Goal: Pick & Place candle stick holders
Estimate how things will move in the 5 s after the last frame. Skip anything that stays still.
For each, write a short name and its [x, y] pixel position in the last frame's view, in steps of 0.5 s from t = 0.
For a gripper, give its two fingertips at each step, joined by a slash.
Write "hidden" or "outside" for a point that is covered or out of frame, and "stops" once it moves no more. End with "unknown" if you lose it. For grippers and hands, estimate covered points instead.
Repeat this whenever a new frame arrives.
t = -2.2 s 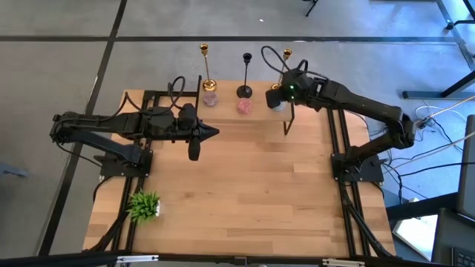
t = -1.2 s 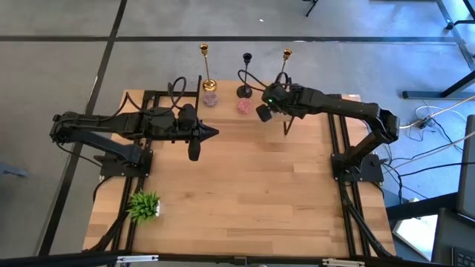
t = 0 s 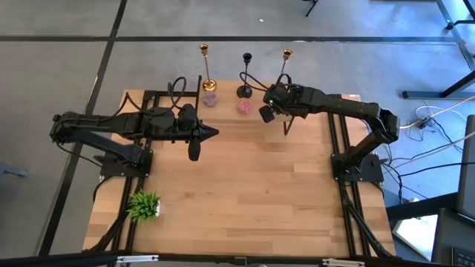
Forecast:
robot's left gripper: [219, 131]/[219, 131] [219, 132]/[219, 132] [219, 132]/[219, 132] [220, 131]/[220, 131] [220, 134]/[220, 134] [220, 130]/[220, 130] [220, 107]/[220, 107] [234, 101]/[234, 101] [235, 93]/[235, 93] stops
robot's right gripper: [276, 103]/[276, 103] [276, 106]/[276, 106] [278, 106]/[278, 106] [272, 91]/[272, 91] [272, 108]/[272, 108] [278, 126]/[278, 126] [284, 158]/[284, 158] [291, 149]/[291, 149] [287, 134]/[287, 134] [289, 116]/[289, 116] [286, 114]/[286, 114]

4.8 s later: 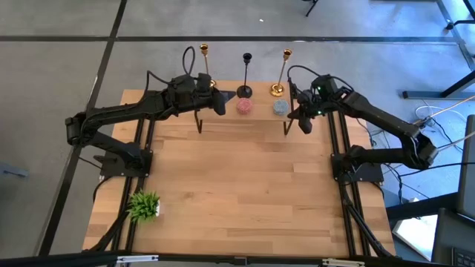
robot's left gripper: [236, 92]/[236, 92] [234, 89]/[234, 89] [233, 89]/[233, 89] [234, 89]/[234, 89] [236, 97]/[236, 97] [239, 109]/[239, 109] [237, 126]/[237, 126] [233, 136]/[233, 136] [240, 126]/[240, 126] [252, 123]/[252, 123] [247, 115]/[247, 115]
robot's right gripper: [288, 117]/[288, 117] [284, 116]/[284, 116] [282, 114]/[282, 114] [283, 112]/[283, 112] [285, 112]/[285, 112] [287, 123]/[287, 123] [287, 129]/[287, 129] [280, 134]/[280, 134] [275, 135]/[275, 135] [279, 134]/[279, 134] [283, 135]/[283, 135]

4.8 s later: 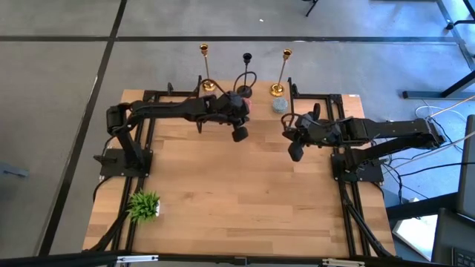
robot's left gripper: [249, 119]/[249, 119] [246, 112]/[246, 112] [246, 112]/[246, 112] [246, 110]/[246, 110] [254, 122]/[254, 122] [236, 96]/[236, 96] [237, 98]/[237, 98] [238, 99]/[238, 99] [238, 99]/[238, 99] [230, 93]/[230, 93] [222, 99]/[222, 99]
robot's right gripper: [282, 134]/[282, 134] [284, 135]/[284, 135] [285, 135]/[285, 135] [285, 133]/[285, 133] [284, 131]/[284, 131] [281, 124]/[281, 124] [279, 119]/[279, 119] [281, 111]/[281, 111] [281, 108]/[281, 108] [281, 110]/[281, 110] [291, 115]/[291, 115]

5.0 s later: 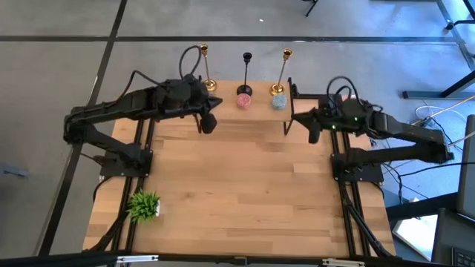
robot's left gripper: [222, 99]/[222, 99] [229, 119]/[229, 119] [238, 113]/[238, 113] [249, 111]/[249, 111] [247, 107]/[247, 107] [247, 108]/[247, 108] [251, 114]/[251, 114] [253, 123]/[253, 123] [240, 144]/[240, 144] [203, 138]/[203, 138] [189, 142]/[189, 142]
robot's right gripper: [291, 115]/[291, 115] [297, 137]/[297, 137] [305, 145]/[305, 145] [312, 151]/[312, 151] [303, 160]/[303, 160] [299, 156]/[299, 156] stops

